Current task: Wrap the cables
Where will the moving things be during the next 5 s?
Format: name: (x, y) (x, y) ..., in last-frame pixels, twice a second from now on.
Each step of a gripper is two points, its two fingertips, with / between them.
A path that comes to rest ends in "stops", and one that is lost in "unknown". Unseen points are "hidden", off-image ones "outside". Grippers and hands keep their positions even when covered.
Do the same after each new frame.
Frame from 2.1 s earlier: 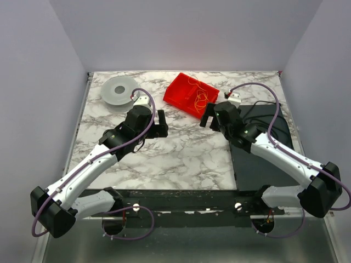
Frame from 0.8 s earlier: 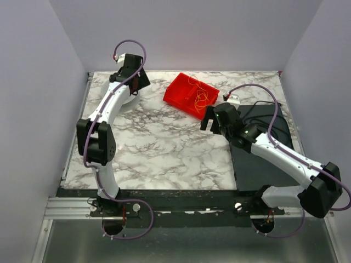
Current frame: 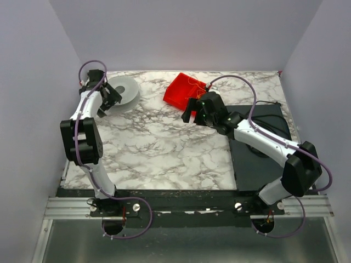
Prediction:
gray plastic spool: (121, 94) (121, 94) (121, 94) (120, 91) (126, 98) (141, 110) (146, 126) (148, 129) (149, 130) stops
robot's left gripper: (107, 113)/(118, 101) (111, 108)/(113, 94) (114, 105)/(113, 94) (113, 93)/(113, 93) (121, 97)/(121, 97) (143, 107)/(143, 107) (153, 123)/(153, 123) (147, 127)/(158, 125) (146, 124)/(158, 122) (146, 123)/(159, 122) (149, 120)/(162, 119)
robot's right gripper: (183, 116)/(200, 118) (182, 119)/(199, 121) (183, 121)/(200, 123) (184, 124)/(201, 126) (187, 126)/(205, 128) (191, 118)/(209, 120) (193, 115)/(211, 118) (189, 114)/(207, 117) (185, 102)/(202, 106) (191, 95)/(208, 100) (194, 86)/(208, 89)

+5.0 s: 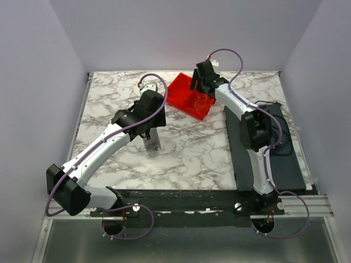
thin yellow cable: (200, 97) (200, 97) (200, 97) (200, 96) (202, 84) (207, 75) (204, 110) (200, 111) (202, 102) stops
robot's left gripper: (149, 120)/(162, 119) (149, 117)/(162, 116) (149, 117)/(162, 116) (147, 117)/(160, 117) (150, 117)/(163, 116) (157, 114)/(170, 113) (181, 99)/(193, 97) (193, 83)/(204, 80) (186, 70)/(186, 70) (190, 64)/(190, 64) (190, 75)/(197, 75)
robot's right gripper: (194, 86)/(208, 89) (195, 81)/(207, 83) (194, 77)/(204, 78) (197, 77)/(197, 77) (205, 53)/(205, 53) (215, 45)/(215, 45) (208, 85)/(208, 85) (205, 85)/(205, 85) (224, 78)/(224, 78) (222, 79)/(222, 79) (215, 79)/(215, 79)

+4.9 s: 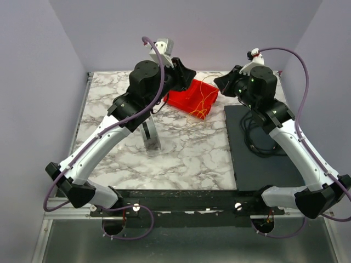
thin yellow cable: (201, 104) (212, 99) (197, 111) (194, 100) (192, 99) (191, 102) (191, 105) (190, 91) (192, 113) (193, 114) (197, 125)
robot's left gripper: (189, 71)/(194, 71) (195, 85)/(203, 86) (202, 77)/(205, 77) (205, 63)/(205, 63) (200, 70)/(200, 70) (200, 74)/(200, 74) (200, 80)/(200, 80) (184, 77)/(184, 77) (194, 79)/(194, 79) (204, 91)/(204, 91) (210, 97)/(210, 97)
robot's right gripper: (216, 80)/(216, 80) (210, 77)/(210, 77) (208, 76)/(208, 76) (207, 91)/(215, 92) (215, 92)/(227, 94) (196, 92)/(209, 92) (197, 80)/(211, 85) (234, 72)/(248, 82) (231, 76)/(244, 85) (223, 84)/(234, 88) (222, 108)/(229, 110)

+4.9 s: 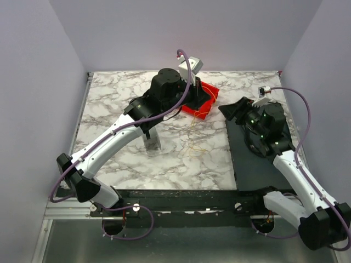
thin yellow cable: (197, 127) (194, 120) (194, 112) (194, 102) (193, 99) (191, 93) (190, 90) (190, 88) (191, 85) (194, 85) (195, 84)
robot's left gripper: (210, 96)/(210, 96) (211, 93)/(211, 93) (206, 80)/(206, 80) (209, 70)/(209, 70) (205, 56)/(205, 56) (202, 55)/(202, 55) (196, 45)/(196, 45) (200, 42)/(200, 42) (196, 36)/(196, 36) (199, 33)/(199, 33) (204, 33)/(204, 33)
robot's right gripper: (220, 106)/(229, 108) (220, 131)/(229, 134) (206, 143)/(217, 143) (203, 123)/(215, 125) (196, 108)/(206, 111) (205, 112)/(216, 115) (204, 122)/(214, 125) (197, 113)/(204, 116) (204, 119)/(212, 121) (204, 121)/(213, 124) (198, 109)/(206, 112)

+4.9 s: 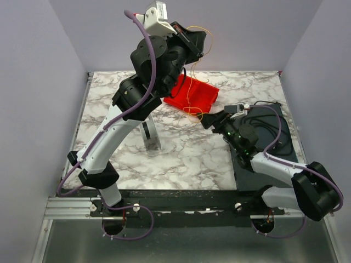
thin yellow cable: (196, 84) (194, 82) (187, 89) (175, 98) (172, 90) (177, 88) (183, 92) (182, 91) (187, 96) (191, 102) (191, 92)
robot's left gripper: (203, 33)/(203, 33) (203, 34)/(203, 34) (192, 43)/(192, 43) (175, 53)/(175, 53) (173, 52)/(173, 52) (185, 40)/(185, 40) (187, 41)/(187, 41) (188, 41)/(188, 41) (204, 43)/(204, 43) (213, 56)/(213, 56) (209, 47)/(209, 47)
robot's right gripper: (198, 113)/(207, 115) (196, 90)/(202, 94) (198, 85)/(200, 88) (196, 84)/(199, 88) (181, 120)/(188, 117) (179, 105)/(188, 105) (180, 109)/(191, 108) (183, 119)/(191, 118) (179, 131)/(182, 128) (173, 138)/(176, 135) (179, 129)/(179, 129)

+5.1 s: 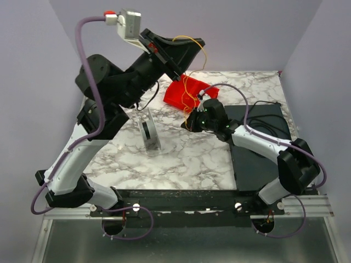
thin yellow cable: (191, 90) (165, 82) (156, 79) (153, 69) (155, 71) (175, 70) (216, 90) (178, 115) (182, 144) (188, 122) (194, 140)
robot's left gripper: (202, 40)/(202, 40) (142, 33)/(142, 33) (124, 35)/(124, 35) (113, 33)/(113, 33) (118, 46)/(118, 46) (151, 42)/(151, 42) (212, 68)/(212, 68) (195, 79)/(195, 79) (214, 96)/(214, 96) (213, 59)/(213, 59) (218, 94)/(218, 94)
robot's right gripper: (183, 125)/(183, 125) (204, 114)/(204, 114) (213, 106)/(220, 108) (227, 92)/(228, 92) (247, 96)/(247, 96) (248, 89)/(258, 97) (253, 84)/(265, 94) (252, 85)/(262, 96) (228, 86)/(236, 90) (230, 78)/(238, 82) (233, 85)/(242, 90)

